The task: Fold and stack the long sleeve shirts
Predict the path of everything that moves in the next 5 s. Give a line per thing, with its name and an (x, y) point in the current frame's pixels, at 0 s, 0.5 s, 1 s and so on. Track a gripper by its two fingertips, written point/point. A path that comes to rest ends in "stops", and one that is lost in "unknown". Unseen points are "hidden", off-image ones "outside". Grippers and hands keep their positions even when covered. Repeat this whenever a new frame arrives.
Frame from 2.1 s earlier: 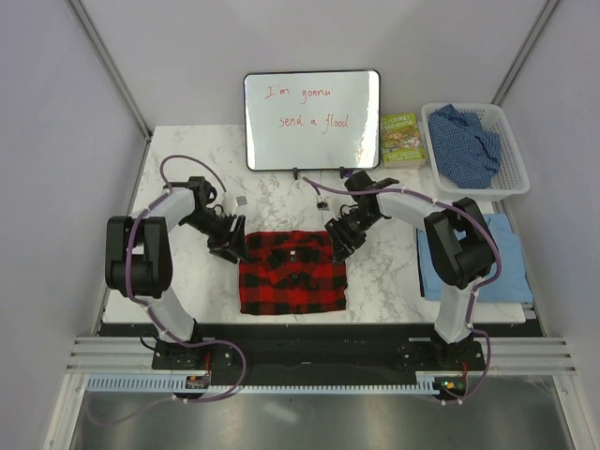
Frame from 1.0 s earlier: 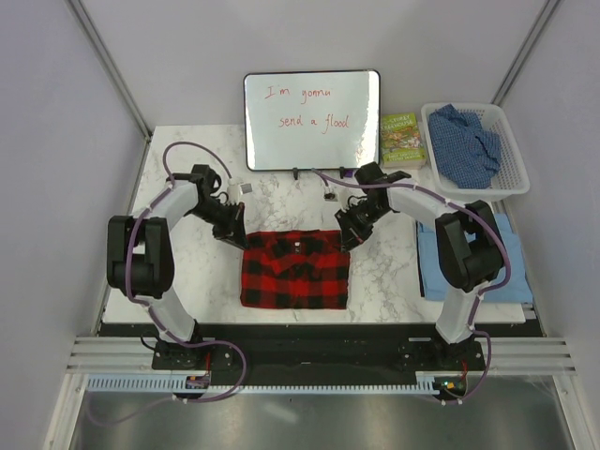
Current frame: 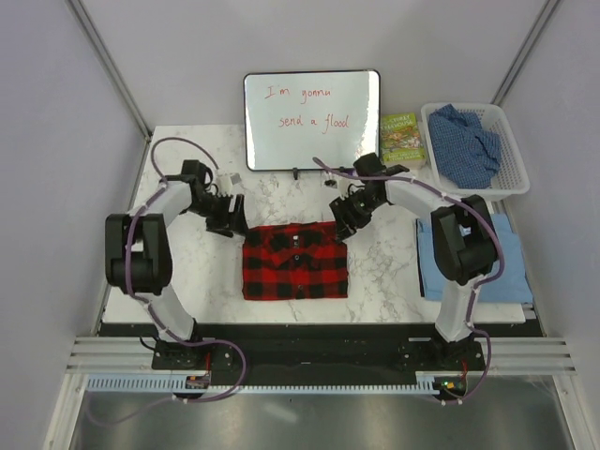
robot's left gripper: (235, 235)/(250, 235) (275, 233)/(298, 249) (299, 256)/(313, 282) (336, 285)/(333, 305) (337, 274)/(335, 296) (336, 226)/(341, 244) (344, 237)/(344, 253) (342, 241)/(341, 257) (340, 248)/(340, 248) (335, 241)/(335, 241) (334, 241)/(334, 241)
robot's right gripper: (338, 240)/(346, 233) (353, 203)/(372, 191) (349, 247)/(368, 248) (352, 244)/(369, 253) (355, 251)/(360, 254) (355, 262)/(357, 264) (353, 257)/(355, 259) (353, 258)/(354, 259) (352, 258)/(354, 260) (347, 257)/(349, 259) (344, 263)/(346, 265)

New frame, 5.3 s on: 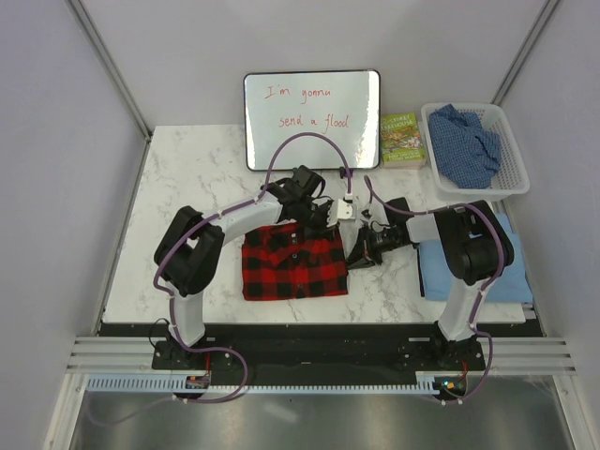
red and black plaid shirt: (294, 262) (294, 261) (294, 260) (296, 260) (298, 259) (298, 259) (299, 258) (300, 257) (301, 256) (303, 255) (316, 257)
robot's left gripper: (334, 239)/(334, 239) (333, 235)/(333, 235) (335, 232)/(335, 232) (340, 232)/(340, 232) (327, 217)/(330, 230) (335, 280)/(334, 291) (345, 284)/(343, 297) (348, 281)/(348, 281) (350, 271)/(350, 271) (352, 270)/(352, 270) (337, 249)/(338, 273)
robot's right gripper: (343, 268)/(343, 268) (340, 268)/(340, 268) (341, 279)/(341, 279) (345, 277)/(347, 278) (357, 265)/(362, 266) (350, 255)/(361, 260) (348, 255)/(363, 264) (344, 258)/(357, 272) (332, 253)/(343, 267) (322, 245)/(330, 256) (335, 246)/(335, 246)

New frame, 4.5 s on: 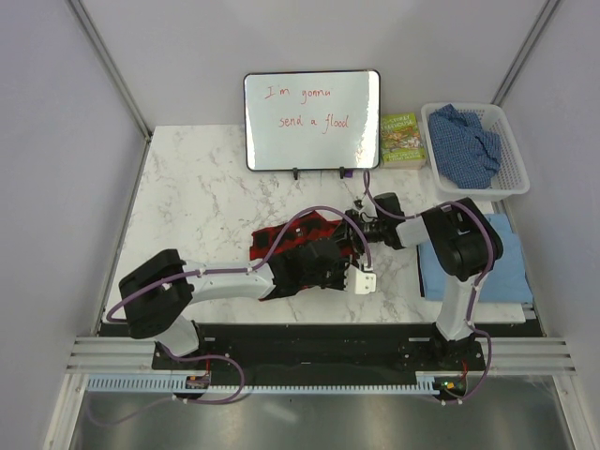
red and black plaid shirt: (304, 255) (317, 257) (375, 263) (419, 248) (439, 239) (450, 240) (458, 247) (461, 251) stops
robot's left gripper: (352, 270)/(352, 270) (334, 246)/(336, 271) (311, 235)/(316, 260) (304, 228)/(309, 261) (303, 226)/(308, 258) (301, 225)/(306, 257) (298, 227)/(302, 258) (295, 231)/(299, 263) (285, 233)/(292, 264) (263, 227)/(278, 253) (246, 228)/(265, 249)
robot's right gripper: (322, 246)/(329, 256) (338, 245)/(338, 245) (389, 248)/(389, 248) (432, 232)/(432, 232) (450, 222)/(450, 222) (463, 225)/(463, 225) (484, 241)/(484, 241) (489, 248)/(489, 248) (496, 252)/(512, 250) (500, 234)/(521, 229) (487, 261)/(503, 260)

